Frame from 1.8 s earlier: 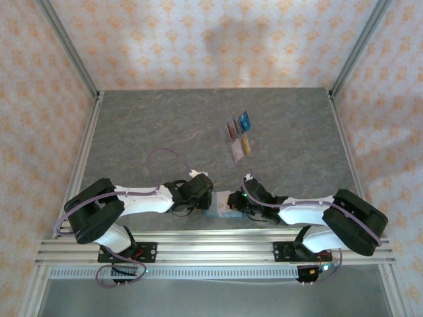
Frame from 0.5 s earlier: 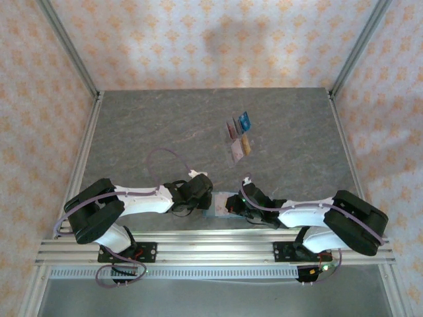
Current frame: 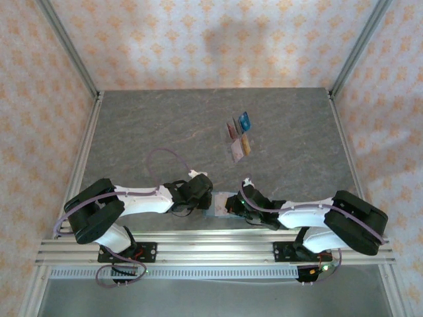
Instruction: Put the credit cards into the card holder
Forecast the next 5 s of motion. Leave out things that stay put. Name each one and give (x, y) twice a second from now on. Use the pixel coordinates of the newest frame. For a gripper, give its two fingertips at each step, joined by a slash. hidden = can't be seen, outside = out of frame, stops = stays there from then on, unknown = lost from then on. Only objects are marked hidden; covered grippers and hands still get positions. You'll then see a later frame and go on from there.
robot's right gripper: (227, 203)/(227, 203) (227, 203)/(227, 203) (228, 203)/(228, 203) (226, 203)/(226, 203) (220, 202)/(221, 202) (216, 201)/(221, 202) (226, 203)/(231, 204) (229, 197)/(236, 197) (231, 200)/(238, 199) (231, 198)/(234, 198) (231, 196)/(231, 196)

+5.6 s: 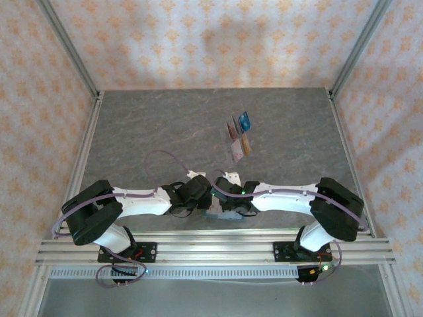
robot's left gripper: (204, 199)/(209, 199) (204, 198)/(209, 199) (202, 200)/(208, 200) (195, 202)/(202, 202) (184, 199)/(193, 198) (171, 200)/(185, 199) (176, 200)/(193, 200) (195, 194)/(210, 196) (195, 195)/(209, 197) stops
robot's right gripper: (228, 200)/(231, 199) (221, 201)/(226, 201) (212, 195)/(220, 196) (206, 192)/(216, 193) (197, 191)/(206, 193) (188, 191)/(199, 192) (203, 170)/(214, 172) (245, 143)/(251, 145) (244, 137)/(249, 137) (244, 140)/(248, 140) (245, 141)/(246, 141)

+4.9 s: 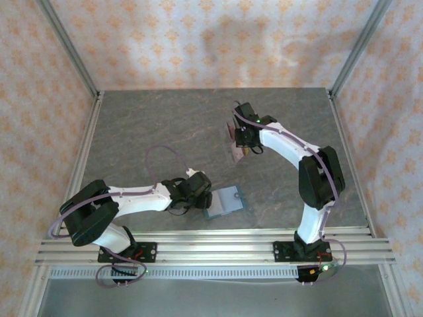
orange card: (246, 144) (245, 145) (245, 147) (241, 155) (229, 183) (223, 192) stops
robot's right gripper: (245, 141)/(247, 141) (244, 142)/(244, 142) (249, 127)/(249, 127) (244, 153)/(244, 153) (230, 182)/(230, 182) (225, 190)/(225, 190) (223, 188)/(223, 188) (223, 190)/(223, 190) (222, 190)/(222, 190) (225, 191)/(225, 191) (226, 190)/(226, 190)

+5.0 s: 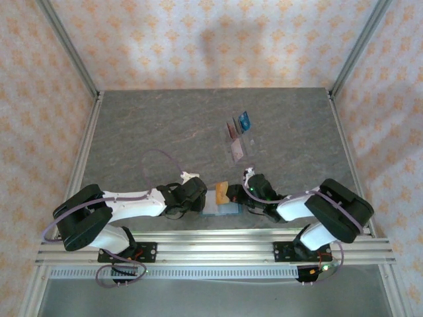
orange card: (223, 193) (219, 192) (219, 195) (218, 197) (219, 198) (219, 200) (219, 202) (218, 204) (217, 206) stops
robot's right gripper: (226, 190)/(226, 190) (223, 189)/(223, 189) (222, 193)/(222, 193) (223, 196)/(223, 196) (225, 196)/(225, 196) (222, 198)/(222, 198) (225, 200)/(225, 200) (223, 202)/(223, 202) stops

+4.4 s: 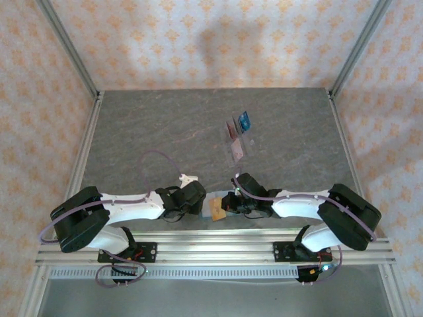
orange card: (217, 208) (215, 207) (213, 205) (210, 205) (208, 205) (210, 205) (214, 205) (215, 205) (206, 198) stops
robot's right gripper: (222, 205)/(222, 205) (222, 203)/(222, 203) (220, 201)/(220, 201) (216, 202)/(216, 202) (212, 201)/(214, 202) (218, 203)/(224, 204) (226, 199)/(232, 199) (226, 200)/(232, 200) (215, 192)/(220, 192) (221, 192)/(228, 191) (221, 190)/(228, 188)

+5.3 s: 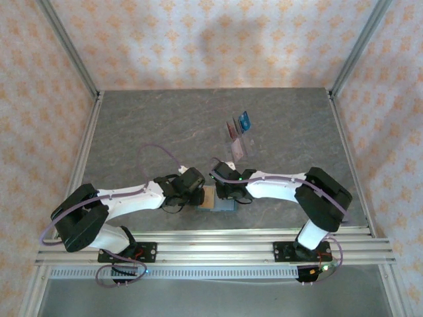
robot's left gripper: (189, 195)/(200, 196) (191, 197)/(201, 197) (192, 197)/(202, 198) (192, 197)/(202, 198) (187, 199)/(199, 200) (184, 203)/(198, 204) (184, 204)/(198, 206) (184, 202)/(198, 203) (182, 196)/(196, 196) (191, 190)/(204, 192) (192, 194)/(203, 195)
robot's right gripper: (222, 190)/(229, 189) (222, 188)/(224, 188) (220, 192)/(220, 192) (210, 194)/(212, 194) (206, 192)/(210, 192) (200, 189)/(204, 189) (198, 188)/(202, 188) (198, 176)/(204, 176) (218, 150)/(225, 150) (234, 144)/(240, 144) (236, 145)/(242, 144)

